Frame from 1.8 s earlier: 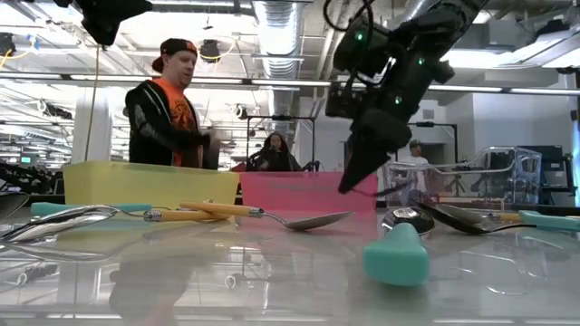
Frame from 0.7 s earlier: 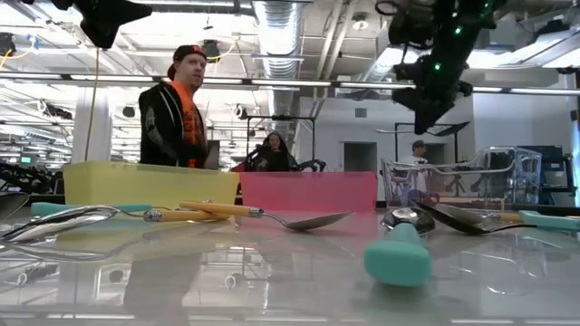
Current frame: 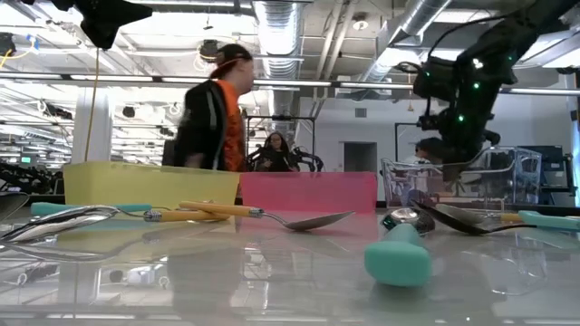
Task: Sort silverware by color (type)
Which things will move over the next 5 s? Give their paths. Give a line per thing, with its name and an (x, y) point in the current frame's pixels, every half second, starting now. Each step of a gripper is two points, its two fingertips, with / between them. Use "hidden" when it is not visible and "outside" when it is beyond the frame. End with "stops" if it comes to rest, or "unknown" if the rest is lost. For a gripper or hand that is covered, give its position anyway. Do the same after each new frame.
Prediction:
all-metal silver spoon: (450, 183) (453, 197) stops
robot's right gripper: (446, 182)/(447, 182) (448, 194)/(451, 194) (437, 187)/(446, 185) (410, 122)/(419, 123) (408, 102)/(414, 105) (401, 94)/(407, 98) (387, 71)/(391, 79) (392, 50)/(394, 67) (466, 88)/(477, 103) (516, 121)/(539, 130) (567, 170)/outside

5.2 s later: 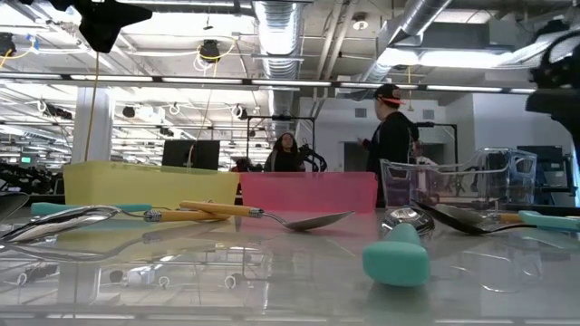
yellow-handled spoon: hidden hidden hidden hidden (538, 141) (404, 100) (311, 102) (230, 115) (166, 129) (174, 143) (183, 157)
robot's right gripper: outside outside outside outside (505, 140)/(511, 141) (347, 92)/(350, 100) (236, 95)/(240, 99) (169, 106)/(174, 108) (155, 116)/(159, 117) (168, 124)/(172, 126) (174, 145)/(178, 147)

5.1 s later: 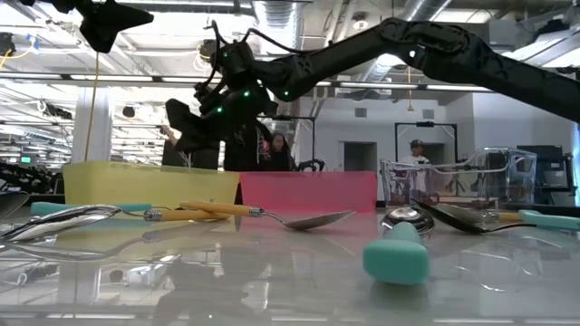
robot's left gripper: (153, 18)/outside (153, 18)/outside (153, 18)/outside (153, 18)/outside (154, 27)/outside (158, 46)/(160, 41) (178, 103)/(178, 103) (194, 135)/(194, 135) (184, 163)/(184, 163) (187, 161)/(187, 161) (185, 179)/(185, 179)
robot's right gripper: (175, 148)/(180, 150) (181, 155)/(186, 156) (182, 154)/(191, 158) (177, 149)/(194, 155) (190, 161)/(194, 162) (255, 52)/(255, 52) outside outside outside stops

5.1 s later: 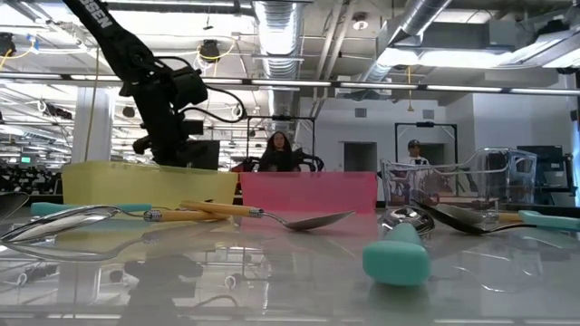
robot's left gripper: (183, 181)/(183, 181) (170, 176)/(170, 176) (168, 175)/(168, 175) (155, 182)/(155, 182) (174, 137)/(174, 137) (138, 23)/(138, 23) (137, 6)/(137, 6) (152, 26)/(152, 26) (143, 28)/(143, 28) (140, 30)/(133, 15) (145, 80)/(136, 60)
robot's right gripper: outside outside outside outside outside outside outside (470, 29)/(471, 32) (462, 26)/(464, 30) (449, 13)/(453, 20) (447, 14)/(452, 22)

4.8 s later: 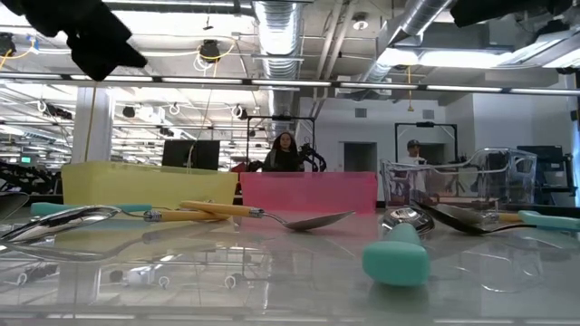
teal-handled spoon: (116, 210) (116, 210) (116, 210) (116, 210) (116, 210) (115, 211) (139, 168) (168, 113) (207, 58) (219, 30) (200, 6)
robot's left gripper: (148, 59)/(135, 36) (141, 102)/(134, 87) (142, 144)/(140, 137) (138, 166)/(136, 165) (124, 202)/(123, 209) (112, 217)/(111, 218) (127, 193)/(127, 193) (165, 131)/(165, 130) (204, 60)/(204, 58) (227, 37)/(227, 35) outside
robot's right gripper: (449, 12)/(453, 20) (442, 19)/(448, 27) (441, 24)/(447, 31) (435, 29)/(443, 37) (434, 29)/(442, 37) (435, 26)/(443, 35) (439, 13)/(447, 25) (434, 9)/(442, 22) (398, 45)/(408, 48) (328, 65)/(334, 68) (310, 67)/(313, 79)

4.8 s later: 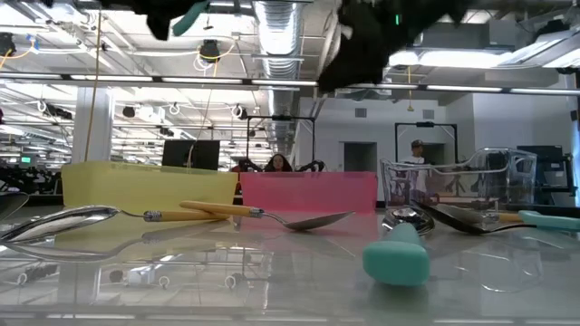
teal-handled spoon: (199, 6) (200, 6) (215, 5) (216, 4) (205, 3) (198, 3) (199, 4) (198, 4) (188, 3) (183, 2) (197, 3)
robot's left gripper: (207, 3)/outside outside outside outside outside outside outside outside outside outside outside
robot's right gripper: (316, 86)/(320, 93) (301, 31)/(303, 44) outside/(298, 21) (270, 9)/(277, 33) (304, 51)/(301, 89) (311, 59)/(313, 93) (296, 78)/(305, 102) (289, 101)/(299, 122) (262, 32)/(271, 60) outside/(252, 3) outside

